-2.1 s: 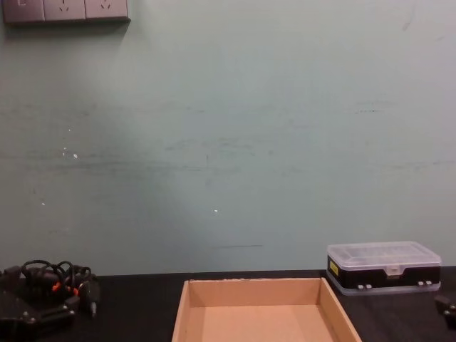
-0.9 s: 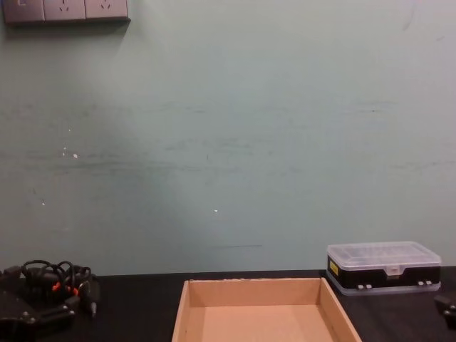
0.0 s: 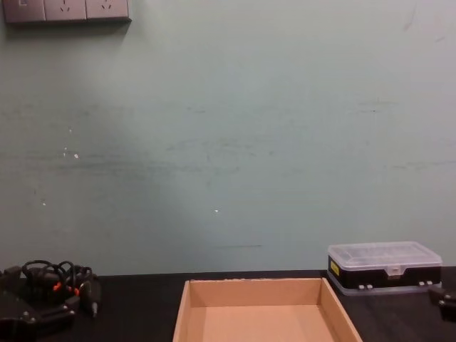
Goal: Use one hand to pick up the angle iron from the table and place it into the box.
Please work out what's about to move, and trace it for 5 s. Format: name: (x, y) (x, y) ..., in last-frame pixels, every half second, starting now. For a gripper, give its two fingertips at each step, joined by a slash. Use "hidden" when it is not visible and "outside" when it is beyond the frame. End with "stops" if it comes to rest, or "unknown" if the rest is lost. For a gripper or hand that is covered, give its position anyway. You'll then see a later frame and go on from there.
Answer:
silver angle bracket: hidden hidden hidden hidden hidden hidden hidden hidden (418, 324) (349, 292) (310, 292)
robot's right gripper: (434, 294)/outside (446, 341)/outside outside outside outside outside outside outside (403, 328)/(412, 302) (321, 283)/(335, 266) (286, 287)/(301, 273)

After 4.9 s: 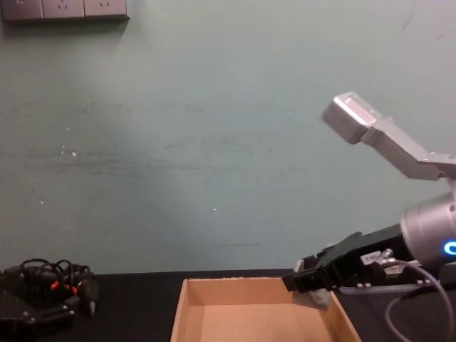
silver angle bracket: (311, 289) (304, 305) (274, 324) (269, 325) stops
robot's right gripper: (289, 283)/(303, 268) (282, 300)/(297, 286) (278, 301)/(300, 281) (274, 306)/(306, 276) (277, 301)/(309, 271) (300, 293)/(333, 259) (357, 341)/(387, 296) outside outside outside outside

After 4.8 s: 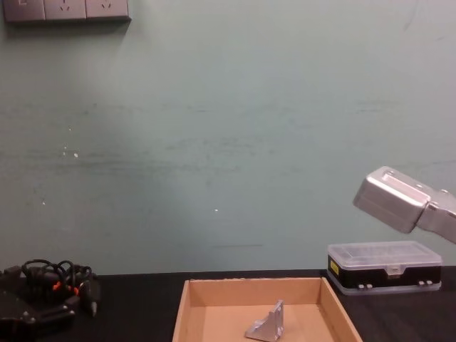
silver angle bracket: hidden hidden hidden hidden hidden hidden (313, 280) (311, 294) (309, 308) (301, 319) (298, 322)
robot's right gripper: outside outside outside outside outside (307, 291)/(323, 275) (292, 265)/(309, 254) (292, 287)/(310, 277) (292, 290)/(310, 281) (284, 295)/(318, 277) (282, 297)/(322, 276)

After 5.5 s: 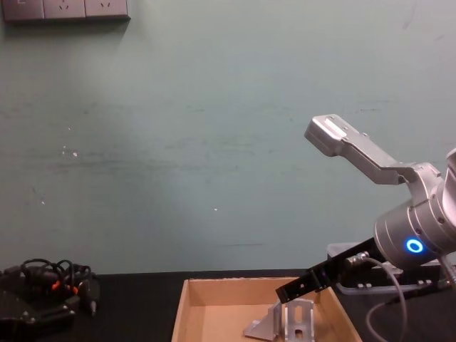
robot's right gripper: (282, 297)/(322, 275) (276, 283)/(315, 262) (275, 279)/(315, 259) outside/(311, 319) outside outside outside outside outside outside outside

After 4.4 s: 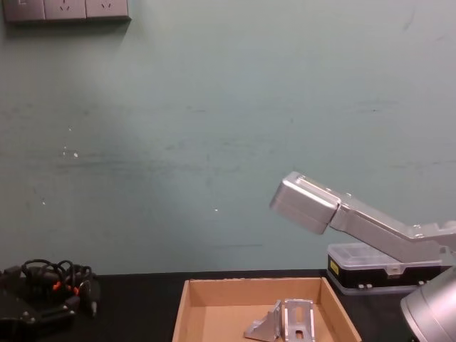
silver angle bracket: hidden (272, 341) (265, 339) (252, 334) (243, 332) (252, 334) (256, 335) stops
robot's right gripper: outside outside (237, 322)/(250, 304) (230, 315)/(244, 299) (244, 324)/(258, 308) (242, 324)/(257, 307) (234, 332)/(264, 300) (236, 326)/(267, 292) (256, 296)/(290, 265) (299, 260)/(341, 236) (322, 257)/(372, 230)

